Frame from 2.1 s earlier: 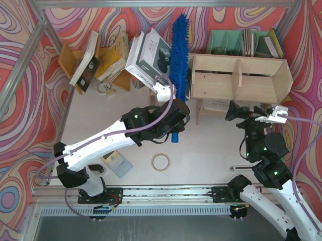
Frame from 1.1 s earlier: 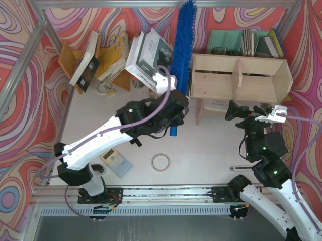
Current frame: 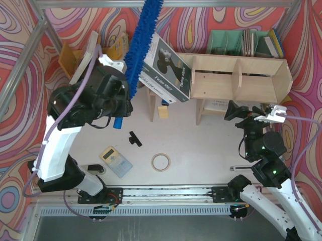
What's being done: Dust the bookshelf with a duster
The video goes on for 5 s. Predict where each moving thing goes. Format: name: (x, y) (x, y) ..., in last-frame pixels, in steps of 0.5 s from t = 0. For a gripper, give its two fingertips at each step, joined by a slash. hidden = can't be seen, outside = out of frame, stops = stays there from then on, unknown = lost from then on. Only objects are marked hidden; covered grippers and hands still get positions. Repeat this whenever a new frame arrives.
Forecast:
blue duster: (137, 55) (125, 57) (124, 55) (131, 58) (104, 59) (119, 80) (134, 101) (139, 106) (138, 106) (136, 101) (138, 105)
robot's left gripper: (126, 108)/(132, 109) (115, 109)/(122, 110) (115, 108)/(121, 109) (120, 110)/(126, 111) (103, 110)/(110, 110) (115, 126)/(120, 126) (127, 142)/(132, 142) (133, 146)/(137, 146) (132, 134)/(137, 134) (132, 142)/(137, 142) (135, 146)/(139, 145)

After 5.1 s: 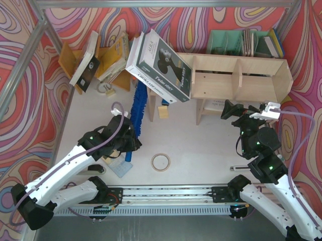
blue duster: (138, 107) (134, 102) (139, 112) (140, 108) (143, 113) (143, 112) (140, 106) (141, 107) (143, 112) (140, 103) (142, 109)
robot's left gripper: (135, 147)/(139, 146) (134, 143)/(139, 142) (137, 151)/(142, 150) (142, 148)/(146, 148) (143, 147)/(148, 147) (141, 151)/(145, 150) (142, 148)/(146, 147) (140, 143)/(145, 142) (141, 152)/(145, 152) (140, 140)/(145, 140) (141, 151)/(146, 150)

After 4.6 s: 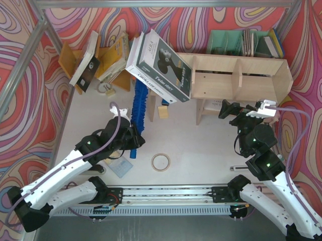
blue duster: (139, 101) (142, 110) (143, 115) (143, 119) (140, 115) (121, 93) (106, 78) (120, 68) (149, 71) (171, 83) (172, 82)
robot's left gripper: (140, 141)/(145, 141) (141, 150)/(145, 149) (140, 144)/(144, 144) (140, 159)/(144, 158) (140, 158)/(144, 157) (122, 138)/(127, 137) (113, 132)/(118, 133) (127, 126)/(131, 128) (143, 129)/(147, 132) (153, 135)/(157, 138) (147, 130)/(151, 133)

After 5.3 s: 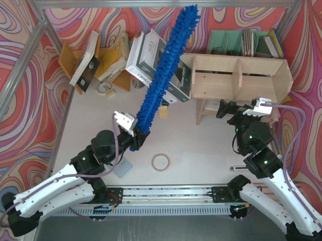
blue duster: (165, 73) (177, 90) (180, 92) (176, 88) (185, 89) (191, 83) (197, 80) (215, 77) (236, 79) (237, 79) (222, 84)
robot's left gripper: (146, 128)/(150, 131) (156, 136)/(160, 139) (154, 134)/(158, 137) (157, 137)/(161, 140) (163, 136)/(167, 139) (175, 133)/(179, 134) (187, 130)/(192, 131) (202, 127)/(207, 128) (215, 130)/(220, 132) (214, 132)/(219, 134) (196, 130)/(201, 132)
robot's right gripper: (223, 100)/(243, 104) (223, 100)/(243, 104) (223, 100)/(243, 104) (223, 100)/(244, 104) (223, 100)/(244, 104) (233, 92)/(254, 98) (235, 91)/(255, 100) (254, 83)/(274, 94) (257, 83)/(278, 94) (268, 80)/(288, 92) (266, 80)/(286, 92)

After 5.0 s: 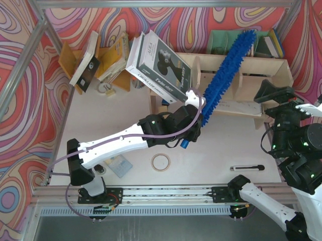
blue duster: (220, 84) (204, 95) (208, 101) (206, 103) (205, 105) (202, 107) (191, 109) (198, 103) (203, 103) (202, 109) (202, 111)
robot's left gripper: (196, 131)/(200, 133) (181, 142)/(186, 144) (183, 148)/(187, 150) (173, 156)/(177, 159) (175, 151)/(180, 154) (173, 148)/(178, 151) (163, 147)/(169, 149) (173, 145)/(179, 147) (178, 149)/(183, 151) (177, 151)/(181, 153) (175, 151)/(180, 154)
robot's right gripper: (266, 80)/(286, 92) (262, 81)/(282, 93) (260, 81)/(281, 93) (259, 83)/(280, 94) (259, 83)/(279, 94) (258, 83)/(278, 95) (256, 84)/(276, 96) stops

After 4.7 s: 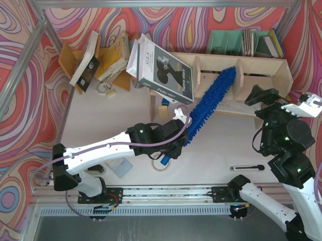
blue duster: (202, 111) (201, 110) (200, 105) (199, 99) (191, 86) (183, 74) (177, 58) (180, 57) (188, 59) (204, 66) (216, 78)
dark green Twins story book: (164, 71) (164, 71) (164, 71) (164, 71) (164, 70) (164, 69) (162, 63) (163, 65) (164, 69) stops
robot's left gripper: (176, 151)/(181, 154) (173, 151)/(178, 153) (166, 147)/(170, 151) (159, 139)/(163, 143) (148, 129)/(152, 133) (146, 117)/(151, 121) (147, 108)/(152, 111) (149, 109)/(153, 112) (155, 113)/(159, 116) (166, 117)/(171, 121) (185, 128)/(189, 131)
robot's right gripper: (256, 86)/(277, 97) (256, 86)/(277, 97) (256, 86)/(277, 97) (254, 85)/(274, 97) (253, 85)/(273, 97) stops

